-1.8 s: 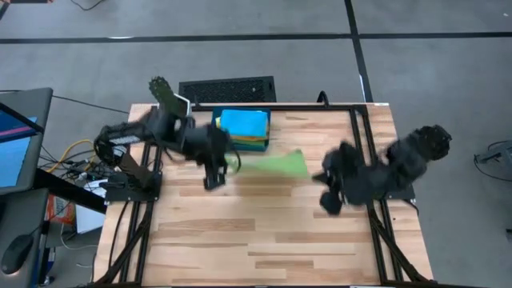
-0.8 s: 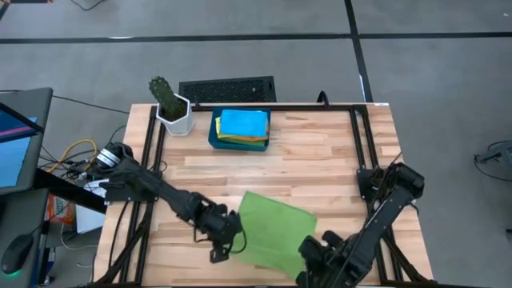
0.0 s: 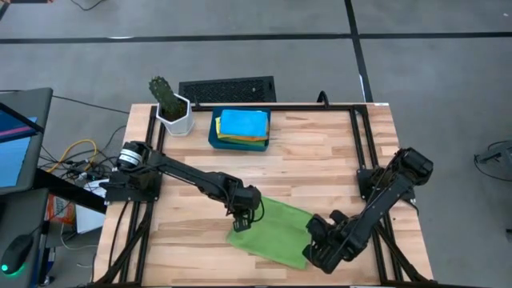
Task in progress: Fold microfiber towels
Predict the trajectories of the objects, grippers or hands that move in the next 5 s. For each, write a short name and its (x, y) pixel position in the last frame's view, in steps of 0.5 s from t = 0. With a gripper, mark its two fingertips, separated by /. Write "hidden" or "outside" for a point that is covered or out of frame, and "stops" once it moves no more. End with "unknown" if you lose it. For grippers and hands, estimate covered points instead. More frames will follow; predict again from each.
robot's left gripper: (244, 212)/(244, 212) (245, 205)/(246, 206) (238, 193)/(241, 202) (257, 220)/(257, 225) (247, 232)/(247, 232) (246, 229)/(246, 229) (258, 241)/(258, 241) (275, 250)/(275, 250) stops
robot's right gripper: (317, 236)/(317, 236) (318, 234)/(320, 231) (316, 226)/(322, 220) (303, 265)/(305, 257) (302, 268)/(304, 263) (308, 259)/(310, 254) (298, 275)/(299, 270) (300, 272)/(301, 266) (301, 269)/(301, 263) (302, 265)/(302, 261) (295, 263)/(295, 262)

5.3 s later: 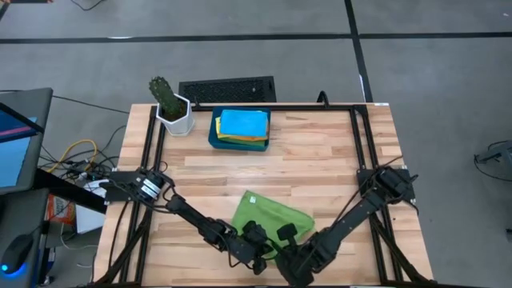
green microfiber towel: (268, 226) (259, 226) (251, 226) (252, 226) (250, 225) (247, 223) (245, 222) (246, 221) (246, 220) (244, 213) (242, 206)
robot's left gripper: (273, 250)/(273, 250) (250, 238)/(250, 238) (231, 230)/(231, 230) (238, 229)/(238, 229) (237, 223)/(237, 223) (226, 214)/(226, 214) (226, 216)/(226, 216) (234, 219)/(234, 219) (227, 215)/(227, 215) (215, 216)/(215, 216) (216, 215)/(216, 215)
robot's right gripper: (285, 257)/(285, 256) (267, 253)/(266, 251) (256, 251)/(256, 250) (252, 252)/(251, 251) (243, 247)/(243, 246) (237, 244)/(237, 243) (232, 237)/(232, 236) (237, 246)/(236, 244) (230, 237)/(230, 235) (223, 213)/(223, 212) (229, 190)/(229, 188)

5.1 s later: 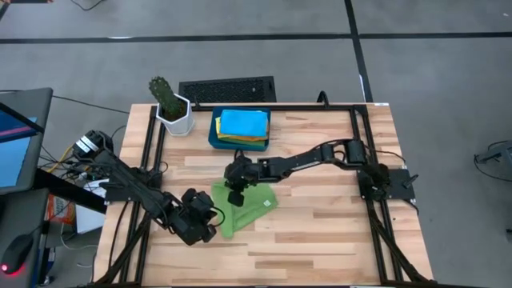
green microfiber towel: (242, 205) (242, 205) (242, 205) (242, 205) (242, 203) (244, 198) (243, 198) (244, 198) (244, 198) (244, 197) (252, 201)
robot's left gripper: (217, 214)/(217, 214) (216, 212)/(216, 212) (216, 206)/(216, 206) (215, 206)/(215, 206) (214, 205)/(214, 205) (214, 205)/(214, 205) (214, 205)/(214, 205) (217, 193)/(217, 193) (221, 191)/(221, 191) (225, 196)/(225, 196) (226, 201)/(226, 201)
robot's right gripper: (226, 187)/(227, 184) (228, 187)/(228, 184) (230, 192)/(230, 184) (228, 189)/(228, 182) (230, 186)/(230, 186) (224, 175)/(224, 175) (224, 178)/(224, 175) (230, 177)/(230, 171) (245, 193)/(246, 188) (234, 218)/(234, 212) (254, 219)/(255, 213)

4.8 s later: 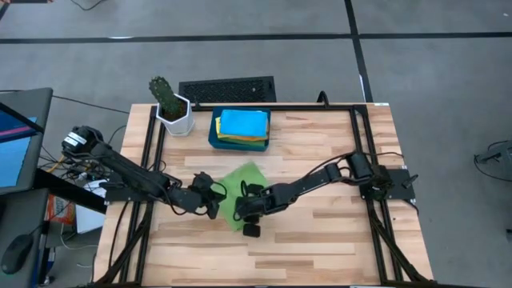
green microfiber towel: (245, 196) (262, 210) (272, 220) (272, 220) (272, 220) (272, 220) (272, 220) (272, 220) (273, 219) (272, 215) (271, 212)
robot's left gripper: (227, 197)/(227, 197) (227, 208)/(227, 208) (248, 234)/(248, 234) (246, 212)/(248, 218) (242, 212)/(246, 221) (241, 213)/(244, 219) (244, 219)/(245, 221) (251, 218)/(251, 218) (250, 210)/(250, 210) (249, 201)/(249, 201) (249, 197)/(249, 197)
robot's right gripper: (242, 218)/(243, 212) (280, 237)/(280, 231) (290, 238)/(291, 231) (303, 249)/(305, 241) (303, 250)/(305, 242) (302, 250)/(305, 242) (302, 249)/(305, 242) (303, 249)/(305, 242) (303, 249)/(305, 242) (303, 249)/(305, 242) (290, 236)/(293, 229)

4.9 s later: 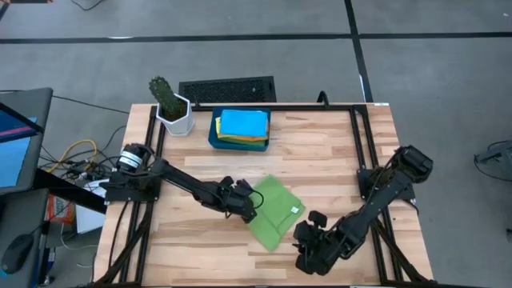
green microfiber towel: (271, 212) (271, 211) (270, 211) (269, 212) (272, 208) (270, 206) (268, 200) stops
robot's left gripper: (248, 198)/(248, 198) (252, 195)/(252, 195) (252, 189)/(252, 189) (255, 191)/(255, 191) (255, 187)/(255, 187) (254, 186)/(254, 186) (252, 186)/(252, 186) (247, 183)/(247, 183) (246, 183)/(246, 183) (239, 176)/(244, 183) (243, 184)/(246, 189)
robot's right gripper: (294, 245)/(296, 238) (280, 211)/(283, 205) (279, 218)/(282, 212) (278, 222)/(281, 216) (263, 238)/(264, 230) (263, 226)/(264, 221) (268, 218)/(270, 213) stops

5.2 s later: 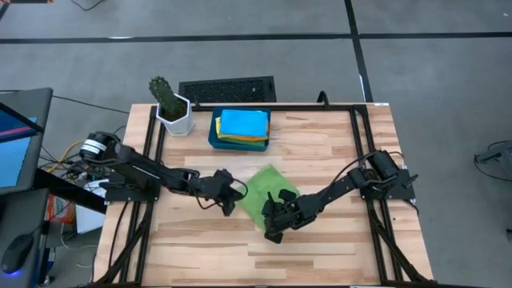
robot's left gripper: (243, 195)/(243, 195) (242, 197)/(242, 197) (242, 196)/(242, 196) (242, 195)/(242, 195) (248, 187)/(248, 187) (249, 194)/(249, 194) (250, 197)/(250, 197) (251, 201)/(251, 201) (245, 205)/(245, 205) (241, 209)/(241, 209) (248, 213)/(248, 213)
robot's right gripper: (269, 217)/(271, 213) (271, 216)/(273, 211) (261, 212)/(263, 206) (264, 223)/(265, 220) (268, 232)/(270, 229) (273, 243)/(274, 240) (277, 232)/(279, 228) (280, 230)/(282, 227) (281, 230)/(283, 228) (283, 231)/(285, 229) (308, 214)/(310, 212)

